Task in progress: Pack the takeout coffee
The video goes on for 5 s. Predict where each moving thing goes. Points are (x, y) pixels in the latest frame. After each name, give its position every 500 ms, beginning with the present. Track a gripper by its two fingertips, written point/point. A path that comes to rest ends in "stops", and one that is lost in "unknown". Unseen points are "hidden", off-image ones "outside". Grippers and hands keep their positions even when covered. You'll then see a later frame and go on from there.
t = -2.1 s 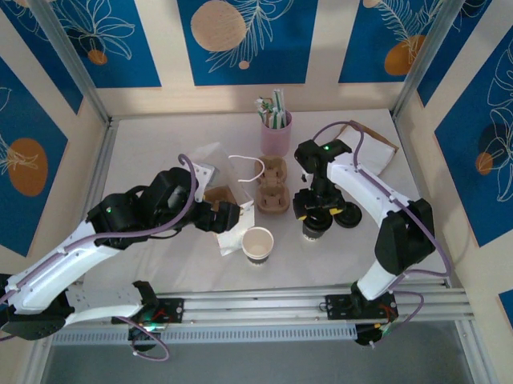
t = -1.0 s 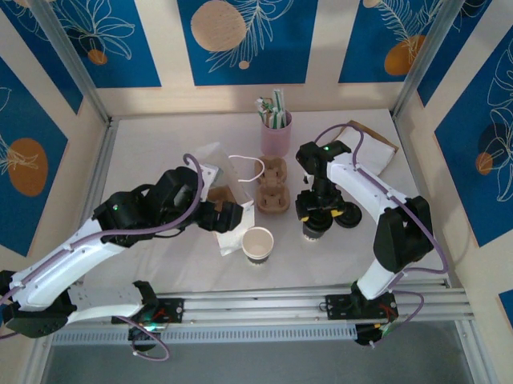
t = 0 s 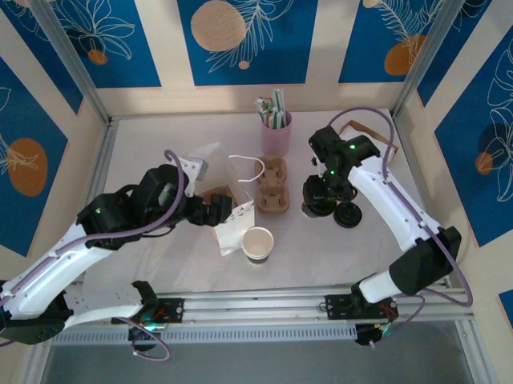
black lidded coffee cup: (318, 206) (310, 181) (286, 174) (256, 170) (235, 179) (223, 186) (224, 188) (224, 194) (224, 199) hidden hidden
white patterned paper bag: (222, 199) (222, 199) (222, 199) (222, 199) (222, 199) (222, 199) (223, 200) (223, 201) (224, 202) (230, 199) (238, 196)
robot's left gripper: (196, 192)/(228, 200) (160, 170)/(193, 167) (169, 156)/(197, 149) (168, 154)/(196, 147) (167, 155)/(194, 149) (146, 153)/(171, 144) (150, 160)/(168, 150) (157, 161)/(174, 151) (170, 161)/(186, 152) (178, 162)/(194, 153) (186, 168)/(201, 160)
robot's right gripper: (312, 201)/(333, 199) (307, 180)/(329, 176) (288, 175)/(309, 169) (262, 172)/(283, 164) (234, 186)/(253, 175) (224, 187)/(243, 177) (222, 190)/(241, 179) (220, 194)/(239, 181) (221, 199)/(239, 185) (222, 207)/(240, 193) (227, 209)/(245, 198)

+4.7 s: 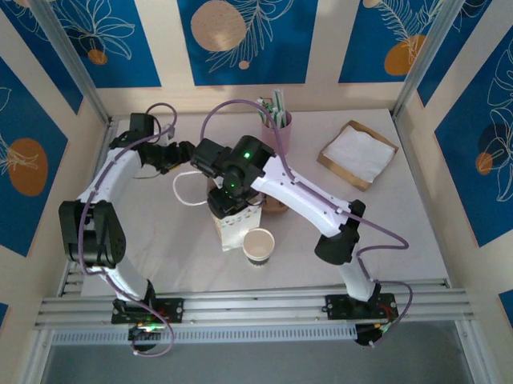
white patterned paper bag: (233, 198) (241, 194) (244, 193) (244, 193) (244, 193) (240, 196) (232, 201) stops
robot's left gripper: (182, 165)/(197, 156) (187, 167)/(202, 160) (160, 166)/(172, 154) (181, 163)/(186, 153) (194, 166)/(194, 166) (188, 180)/(188, 180) (186, 193)/(186, 193) (186, 195)/(186, 195) (185, 199)/(185, 199) stops
robot's right gripper: (224, 210)/(241, 197) (229, 205)/(248, 195) (232, 201)/(251, 191) (232, 201)/(251, 191) (232, 201)/(251, 191) (232, 201)/(251, 191) (227, 202)/(246, 192) (227, 204)/(245, 192) (231, 204)/(249, 192) (229, 207)/(246, 194) (227, 209)/(244, 196)

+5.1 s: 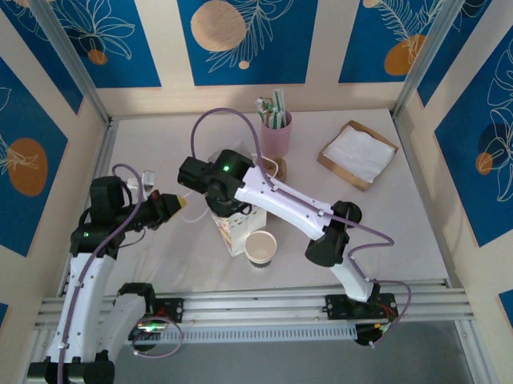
robot's left gripper: (186, 202)/(186, 202) (186, 204)/(186, 204) (186, 204)/(186, 204) (186, 204)/(186, 204) (186, 204)/(186, 204) (186, 204)/(186, 204) (185, 204)/(186, 203) (166, 197)/(183, 187) (157, 196)/(178, 186) stops
robot's right gripper: (226, 208)/(243, 195) (220, 202)/(237, 188) (226, 209)/(243, 196) (229, 210)/(246, 197) (230, 211)/(248, 200) (231, 214)/(249, 205) stops

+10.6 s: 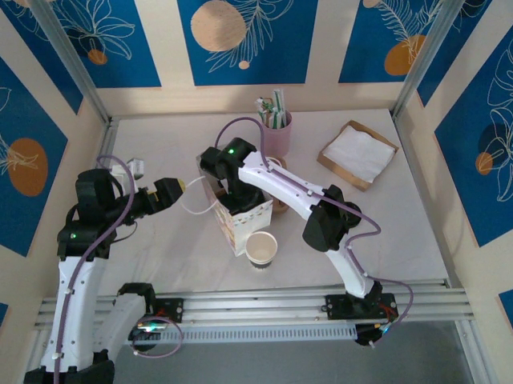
white patterned paper bag: (235, 202) (236, 203) (238, 208) (239, 213) stops
open paper cup: (261, 250) (262, 251) (264, 255) (267, 260) stops
robot's left gripper: (165, 194)/(184, 185) (166, 193)/(184, 184) (164, 182)/(183, 172) (163, 182)/(183, 173) (164, 184)/(183, 175) stops
robot's right gripper: (237, 221)/(254, 211) (237, 223)/(255, 214) (240, 227)/(257, 217) (242, 233)/(259, 222) (243, 234)/(260, 223) (243, 233)/(260, 223) (242, 233)/(259, 222) stops

